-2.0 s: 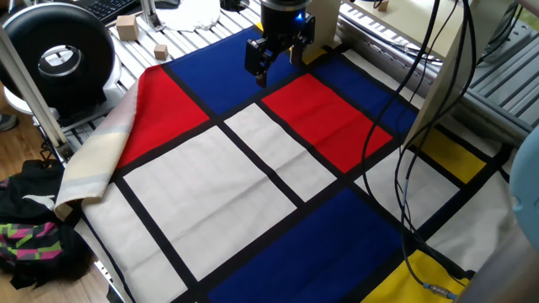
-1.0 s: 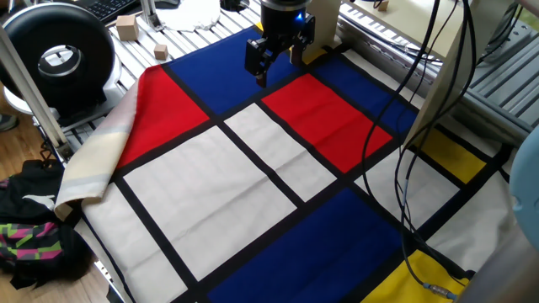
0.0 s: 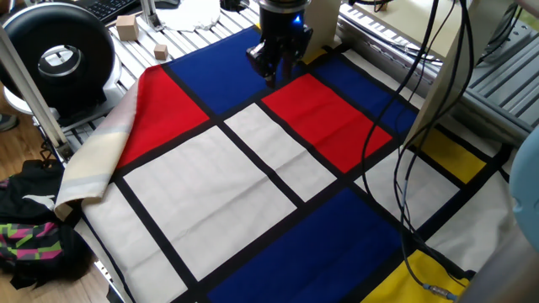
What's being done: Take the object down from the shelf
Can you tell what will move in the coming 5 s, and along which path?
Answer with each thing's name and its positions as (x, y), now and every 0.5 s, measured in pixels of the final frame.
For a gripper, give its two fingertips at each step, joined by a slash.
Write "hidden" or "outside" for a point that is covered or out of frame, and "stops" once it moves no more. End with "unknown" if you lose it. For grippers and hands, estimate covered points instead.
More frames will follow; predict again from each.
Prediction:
black two-finger gripper: (270, 87)/(287, 73) (274, 86)/(285, 77) (277, 86)/(283, 80) (277, 86)/(283, 80) (273, 85)/(279, 79) (278, 83)/(284, 77) (295, 83)/(301, 77) stops

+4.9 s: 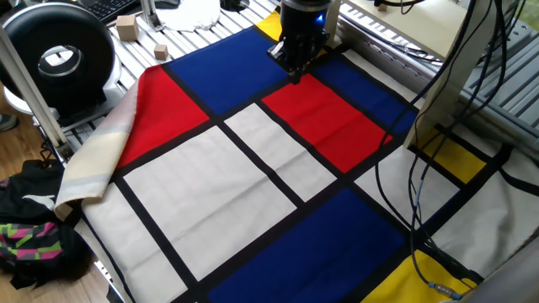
black two-finger gripper: (295, 83)/(301, 77) (294, 82)/(300, 76) (307, 79)/(312, 73) (319, 69)/(325, 63) (332, 57)/(338, 52) (340, 51)/(347, 45) (340, 43)/(347, 38) (340, 42)/(347, 37) (340, 42)/(347, 37) outside outside

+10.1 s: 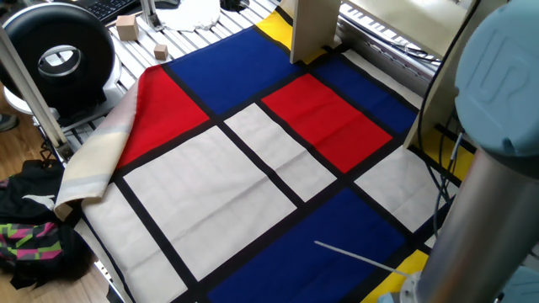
small wooden cube: hidden hidden (358, 5) (358, 5) (358, 5) (358, 5) (322, 16) (322, 16) (302, 33) (269, 61) (269, 61)
black two-finger gripper: outside outside (353, 11)/(365, 4) (353, 11)/(365, 4) (353, 11)/(365, 4) (353, 11)/(365, 4) (317, 22)/(328, 13) (317, 22)/(328, 13) (298, 39)/(310, 30) (266, 66)/(278, 59) (266, 66)/(278, 59)

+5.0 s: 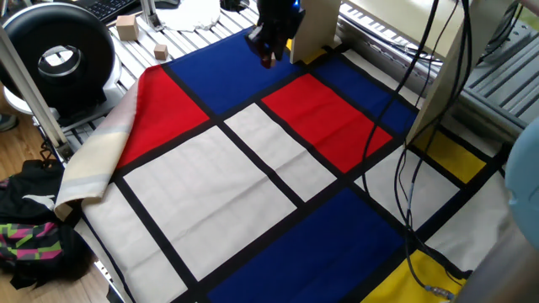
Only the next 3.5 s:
small wooden cube: (269, 61) (269, 61) (264, 70) (250, 94) (248, 98) (248, 98) (249, 101) (252, 112)
black two-finger gripper: (266, 66)/(278, 59) (266, 66)/(278, 59) (260, 76)/(272, 68) (246, 99)/(257, 92) (245, 104)/(256, 97) (245, 104)/(256, 97) (246, 103)/(258, 96) (251, 102)/(265, 95)

